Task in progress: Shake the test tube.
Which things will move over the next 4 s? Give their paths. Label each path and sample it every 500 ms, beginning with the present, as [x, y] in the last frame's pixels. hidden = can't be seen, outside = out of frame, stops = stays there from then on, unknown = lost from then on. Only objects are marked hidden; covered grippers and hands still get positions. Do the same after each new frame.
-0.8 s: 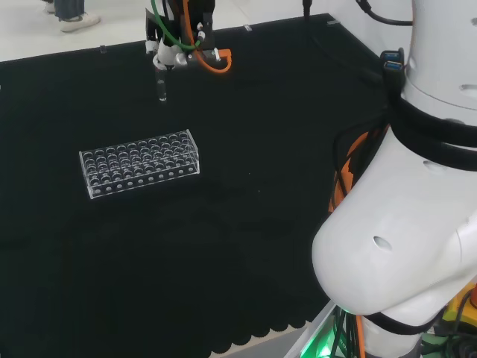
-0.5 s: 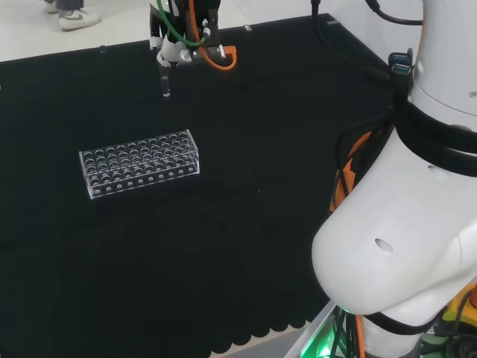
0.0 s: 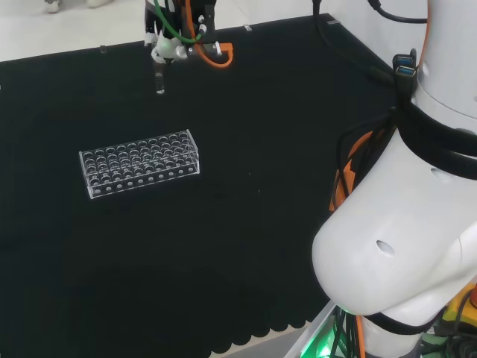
clear test tube: [159, 74] [128, 82] [142, 80] [212, 59] [227, 53] [171, 76] [129, 95] [152, 89] [150, 88]
robot's hand: [168, 46] [120, 51] [145, 57] [217, 22] [268, 20] [207, 38] [132, 65] [159, 60] [161, 58]

